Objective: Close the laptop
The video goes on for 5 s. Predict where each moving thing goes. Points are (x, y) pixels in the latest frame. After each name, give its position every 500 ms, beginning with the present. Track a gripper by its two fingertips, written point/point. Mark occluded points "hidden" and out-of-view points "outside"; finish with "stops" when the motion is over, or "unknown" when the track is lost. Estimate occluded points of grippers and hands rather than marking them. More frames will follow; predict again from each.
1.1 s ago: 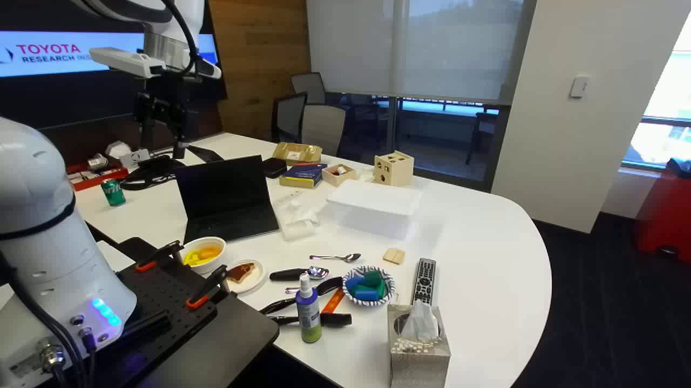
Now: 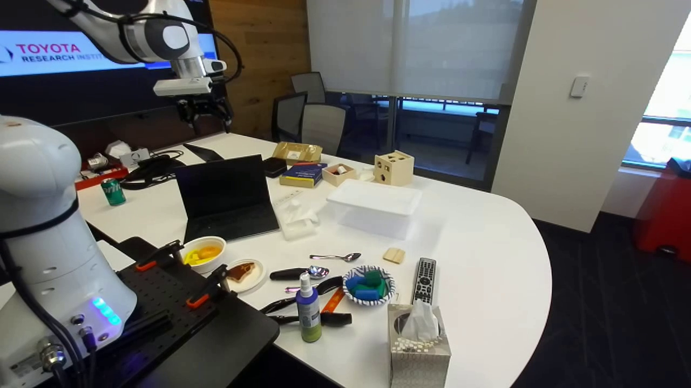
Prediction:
gray and black laptop: (226, 200) (226, 200) (226, 200) (226, 200) (226, 201) (226, 203) (227, 207) (227, 212) (228, 218) stops
gripper: (228, 132)/(201, 134) (228, 132)/(204, 135) (232, 141)/(211, 145) (240, 159)/(220, 160) (248, 164)/(227, 164) (249, 171)/(228, 170) (251, 187)/(231, 184) (251, 200)/(233, 195) (254, 216)/(237, 210) (255, 219)/(238, 213) (261, 196)/(244, 190)

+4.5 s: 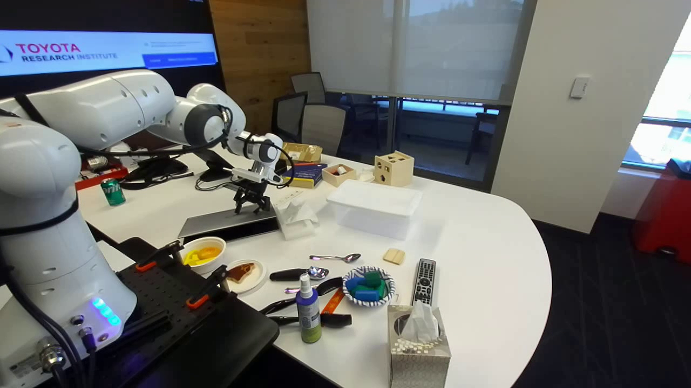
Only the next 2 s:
gripper: (255, 219)/(238, 213) (260, 199)/(244, 192) (270, 164)/(253, 158) (272, 147)/(255, 143) (261, 152)/(243, 148)

